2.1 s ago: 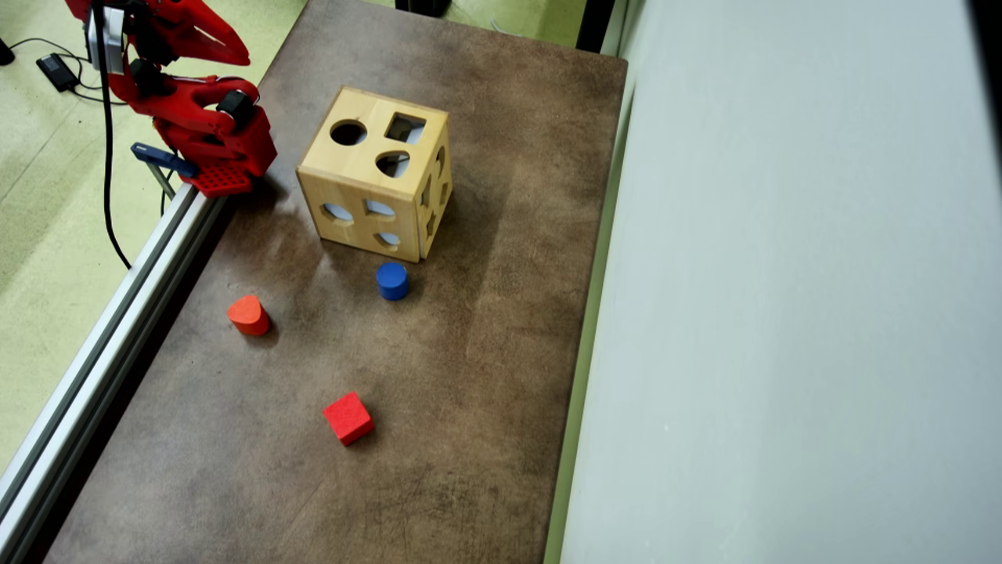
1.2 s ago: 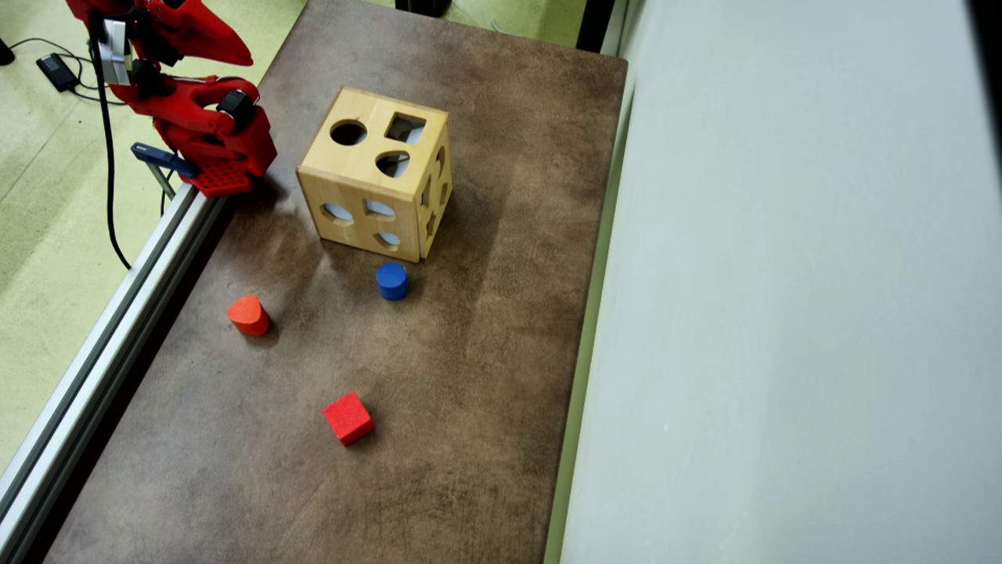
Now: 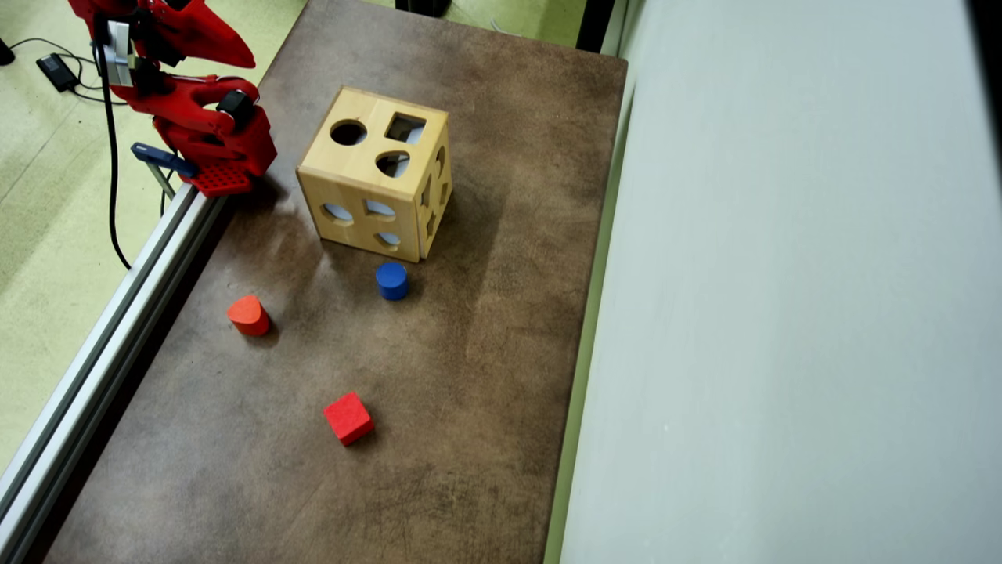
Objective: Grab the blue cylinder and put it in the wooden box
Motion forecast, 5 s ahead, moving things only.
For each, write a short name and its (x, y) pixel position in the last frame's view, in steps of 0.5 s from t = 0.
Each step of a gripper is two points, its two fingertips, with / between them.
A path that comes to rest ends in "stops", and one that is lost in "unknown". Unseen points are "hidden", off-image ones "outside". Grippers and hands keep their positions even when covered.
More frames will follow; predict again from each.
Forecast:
gripper: (269, 64)/(269, 65) (328, 108)/(327, 109) (358, 228)/(358, 229) (370, 259)/(370, 260) (379, 262)/(378, 262) (379, 262)/(374, 269) (366, 257)/(340, 290) (362, 260)/(335, 293) (371, 268)/(346, 302) stops

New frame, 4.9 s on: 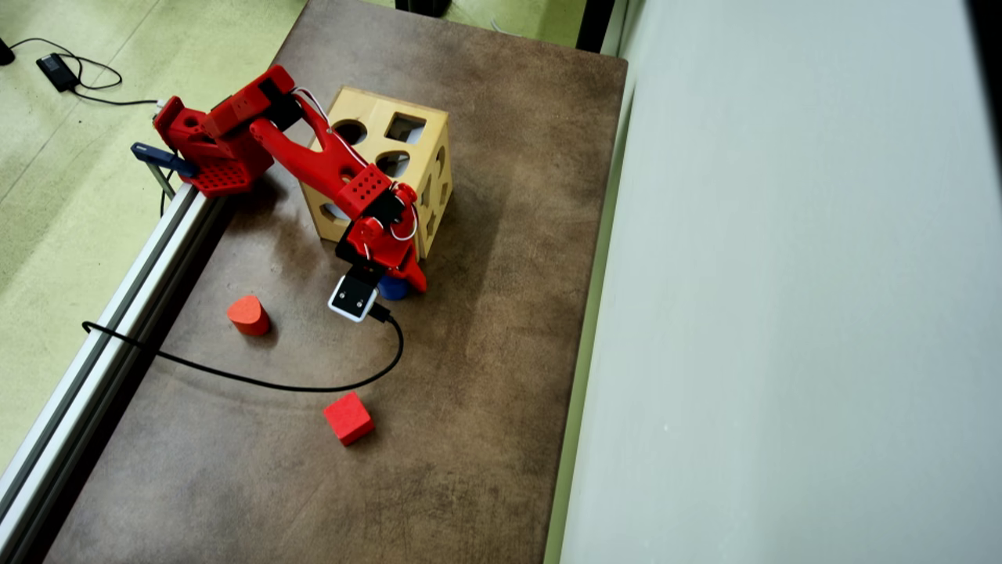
blue cylinder: (394, 280) (394, 280) (380, 301) (378, 301) (374, 301) (373, 301) (372, 302) (370, 302) (367, 301) stops
gripper: (374, 264)/(351, 298) (379, 268)/(359, 298) (384, 271)/(381, 275) (383, 271)/(371, 288) (366, 257)/(352, 277) (366, 257)/(343, 288) (357, 265)/(329, 297) (346, 274)/(315, 305) (353, 280)/(322, 310) (353, 284)/(333, 303) (353, 284)/(338, 298)

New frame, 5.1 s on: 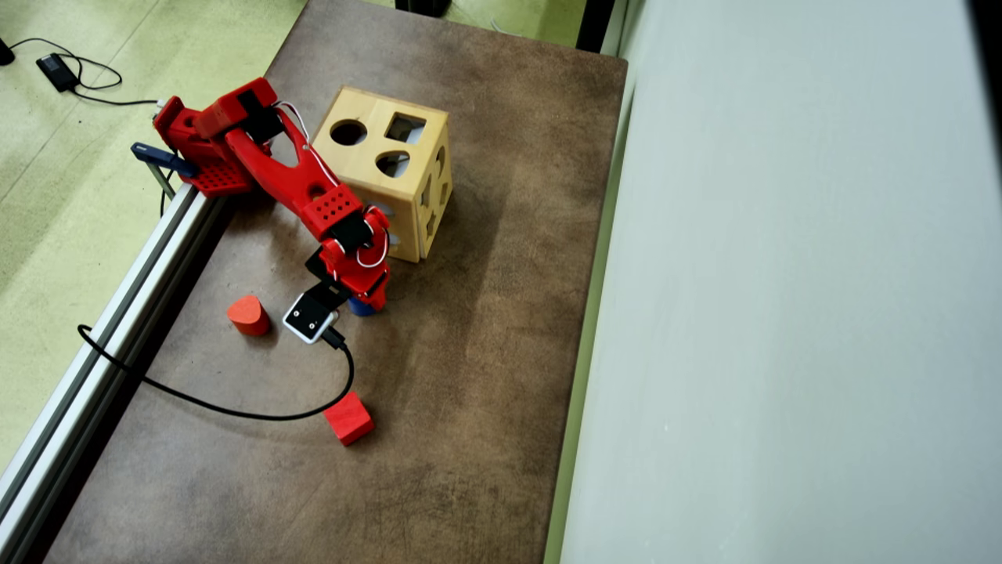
blue cylinder: (362, 298) (360, 265) (376, 160) (364, 126) (354, 108) (345, 116) stops
gripper: (353, 284)/(338, 298) (355, 257)/(338, 272) (368, 158)/(358, 175) (366, 103)/(365, 119) (333, 103)/(331, 119) (327, 114)/(323, 131) (326, 116)/(322, 133) (324, 118)/(320, 135) (324, 121)/(320, 138) (325, 122)/(321, 139) (334, 123)/(330, 140)

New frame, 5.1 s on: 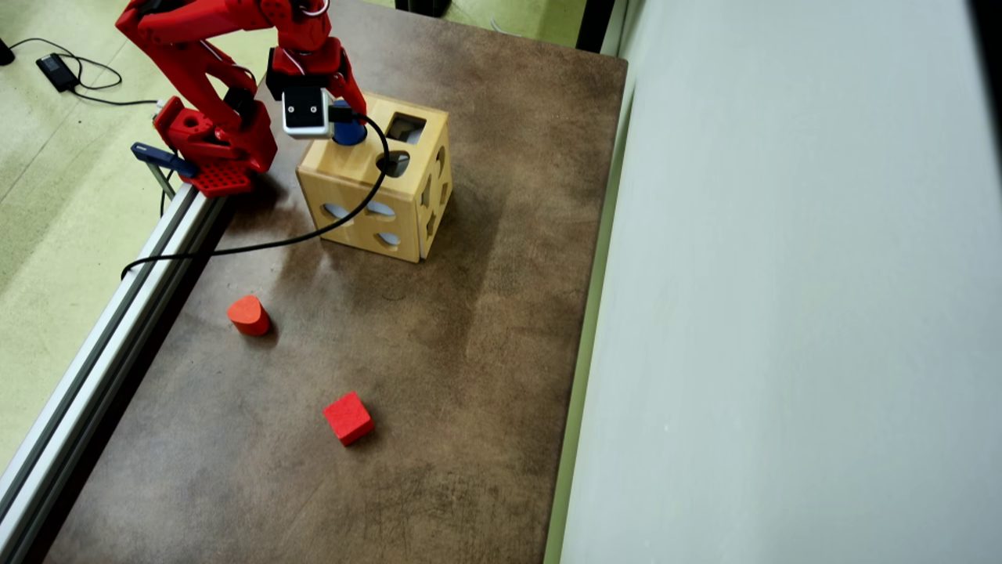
gripper: (334, 123)/(330, 140) (333, 124)/(329, 143) (333, 124)/(328, 149) (311, 88)/(304, 112) (278, 59)/(268, 82) (259, 58)/(241, 80) (258, 60)/(245, 74) (255, 59)/(255, 59) stops

